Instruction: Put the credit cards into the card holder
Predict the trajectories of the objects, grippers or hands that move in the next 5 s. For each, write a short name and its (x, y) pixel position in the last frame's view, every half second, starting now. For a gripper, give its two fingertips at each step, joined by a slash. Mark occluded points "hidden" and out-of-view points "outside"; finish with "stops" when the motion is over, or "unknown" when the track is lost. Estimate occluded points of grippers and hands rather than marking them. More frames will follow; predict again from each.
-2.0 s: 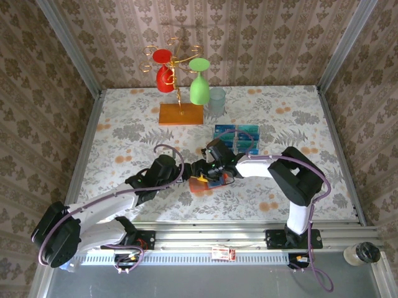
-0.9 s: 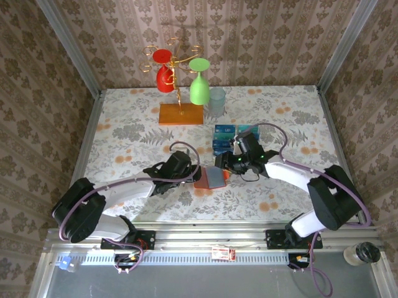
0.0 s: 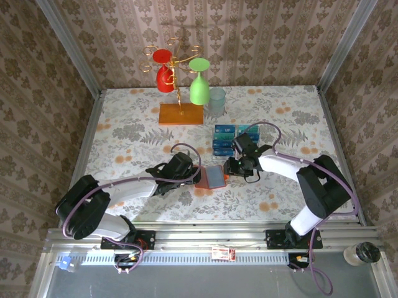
clear stand with blue and teal cards: (236, 140) (236, 140) (236, 140) (236, 140) (236, 140) (236, 140) (236, 141) (238, 146) (240, 150) (241, 149) (243, 149)
robot's right gripper: (226, 172)/(234, 172) (234, 176)/(234, 176) (236, 180)/(243, 181) (231, 150)/(241, 151) (220, 148)/(230, 145) (220, 151)/(228, 146) (221, 153)/(227, 147) (221, 152)/(225, 149) (224, 150)/(224, 150) (227, 148)/(227, 148) (221, 145)/(221, 145)

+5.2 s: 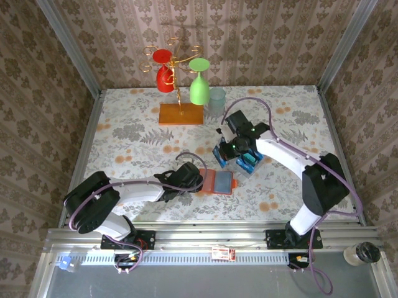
blue credit card: (220, 156) (217, 172) (214, 174) (212, 175) (214, 174) (219, 174) (220, 174) (219, 172) (218, 173) (218, 175) (217, 176)
robot's right gripper: (222, 155)/(222, 155) (221, 172)/(221, 172) (217, 173)/(217, 173) (216, 174)/(216, 174) (216, 171)/(216, 171) (224, 175)/(224, 175) (225, 172)/(225, 172) (222, 172)/(222, 172) (222, 174)/(222, 174) stops

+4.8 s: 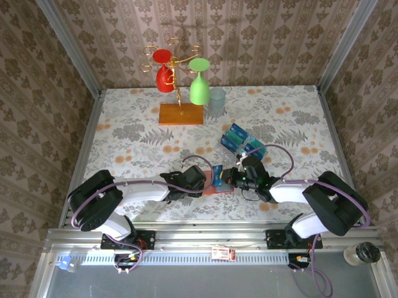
blue credit card: (217, 176) (217, 178) (217, 179) (217, 180) (215, 181) (214, 182) (213, 181) (213, 181) (208, 181) stops
robot's right gripper: (221, 175)/(221, 175) (221, 177)/(221, 177) (221, 179)/(221, 179) (221, 180)/(221, 180) (221, 183)/(221, 183) (218, 182)/(218, 182) (216, 176)/(222, 178) (218, 179)/(219, 180) (209, 180)/(210, 180) (208, 177)/(209, 177) (211, 179)/(212, 179)

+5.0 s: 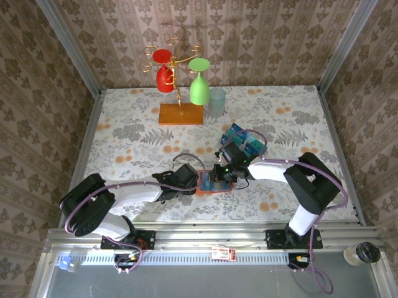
blue credit card: (206, 181) (203, 182) (203, 182) (203, 182) (202, 182) (201, 182) (201, 182) (199, 183) stops
robot's left gripper: (175, 180)/(191, 182) (172, 178)/(188, 179) (176, 177)/(192, 177) (175, 179)/(192, 180) (175, 179)/(191, 180) (175, 178)/(191, 179) (174, 177)/(191, 178) (174, 177)/(190, 178) (172, 174)/(188, 174) (170, 176)/(187, 176) (170, 176)/(186, 176)
robot's right gripper: (211, 179)/(212, 179) (207, 180)/(208, 180) (207, 179)/(208, 180) (209, 178)/(210, 178) (209, 179)/(210, 179) (206, 180)/(206, 180) (205, 180)/(206, 180) (202, 181)/(202, 181) (203, 177)/(204, 177) (205, 179)/(206, 179) (205, 180)/(206, 180)

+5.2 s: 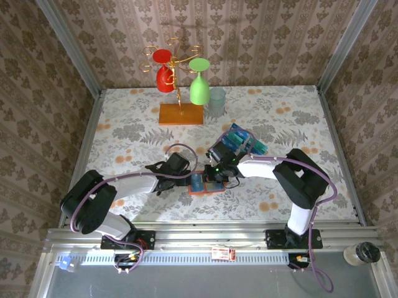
robot's left gripper: (170, 176)/(186, 176) (170, 176)/(186, 176) (170, 173)/(186, 172) (173, 168)/(189, 167) (173, 166)/(189, 164) (180, 165)/(196, 163) (192, 174)/(208, 174) (190, 178)/(206, 178) (189, 178)/(205, 179) stops
robot's right gripper: (204, 180)/(205, 180) (201, 180)/(202, 180) (201, 180)/(203, 180) (199, 179)/(201, 179) (198, 178)/(199, 178) (208, 166)/(211, 167) (212, 168)/(214, 169) (211, 172)/(213, 172) (208, 173)/(210, 173) (207, 173)/(210, 173) (207, 168)/(213, 170)

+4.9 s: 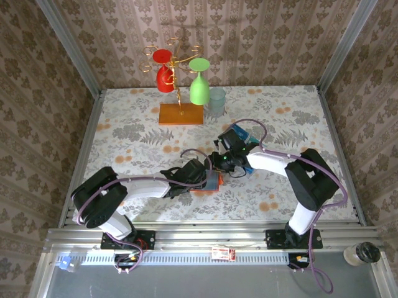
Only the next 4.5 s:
robot's left gripper: (191, 178)/(202, 178) (191, 177)/(202, 178) (191, 177)/(204, 177) (183, 170)/(200, 170) (165, 168)/(181, 164) (164, 171)/(180, 168) (166, 172)/(183, 170) (169, 169)/(189, 167) stops
robot's right gripper: (206, 167)/(212, 168) (207, 171)/(214, 173) (205, 171)/(211, 173) (201, 167)/(207, 169) (188, 172)/(195, 175) (186, 172)/(194, 174) (194, 164)/(201, 166) (230, 157)/(239, 156) (242, 161)/(249, 158) (244, 161)/(246, 160)

